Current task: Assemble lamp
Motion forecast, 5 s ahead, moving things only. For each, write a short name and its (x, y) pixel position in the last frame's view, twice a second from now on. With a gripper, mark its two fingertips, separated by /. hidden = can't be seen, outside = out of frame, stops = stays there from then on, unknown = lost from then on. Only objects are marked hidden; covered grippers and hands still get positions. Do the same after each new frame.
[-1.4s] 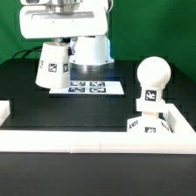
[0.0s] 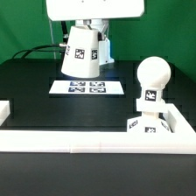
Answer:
white lamp shade: (82, 52) (105, 40) (127, 27) (137, 23) (140, 26) (154, 33) (156, 51) (153, 60) (150, 69) (146, 78) (141, 83)
white lamp base: (150, 120) (150, 120) (150, 120) (150, 120) (150, 120) (150, 120) (150, 120) (147, 120) (145, 119) (142, 119) (139, 118)
gripper: (97, 41)/(99, 41) (118, 26)/(120, 25) (148, 8)/(151, 8) (156, 10)/(158, 10) (159, 11)/(162, 11) (174, 16)/(176, 15) (177, 36)/(179, 35) (177, 54)/(179, 53) (175, 60)/(178, 60) (160, 59)/(194, 57) (158, 45)/outside

